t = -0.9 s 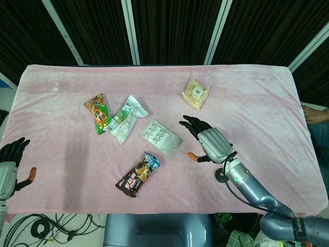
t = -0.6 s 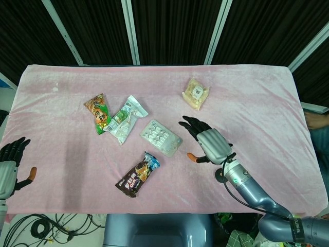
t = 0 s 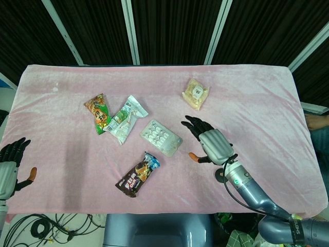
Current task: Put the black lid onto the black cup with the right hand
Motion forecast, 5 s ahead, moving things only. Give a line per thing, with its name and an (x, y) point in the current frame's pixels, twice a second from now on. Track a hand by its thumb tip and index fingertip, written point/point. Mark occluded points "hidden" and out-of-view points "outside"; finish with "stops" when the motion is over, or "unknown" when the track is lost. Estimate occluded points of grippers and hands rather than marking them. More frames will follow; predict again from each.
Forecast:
black round lid: (222, 175) (222, 175) (222, 175) (222, 175) (222, 175) (222, 175) (222, 175) (222, 175) (219, 173) (220, 168) (220, 148)
right robot hand: (189, 153)/(181, 122) (194, 154)/(187, 123) (216, 172)/(212, 141) (222, 181)/(221, 162) (224, 177)/(224, 167) (223, 178)/(224, 171) (222, 177)/(224, 173) (222, 176)/(223, 172) (219, 174)/(221, 170) (221, 169)/(222, 165) (221, 150)/(223, 146)

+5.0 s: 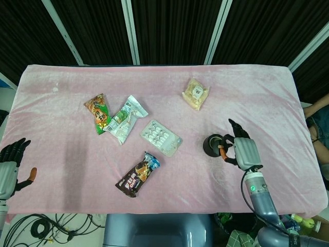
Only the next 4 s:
black round lid: (221, 147) (219, 139) (221, 139) (220, 142) (217, 142) stops
right robot hand: (221, 149)/(223, 145) (220, 140)/(221, 136) (222, 140)/(223, 136) (220, 142)/(221, 139) (217, 143)/(218, 139) (218, 142)/(219, 139) (219, 143)/(220, 139) (218, 144)/(220, 140) (218, 143)/(223, 121)

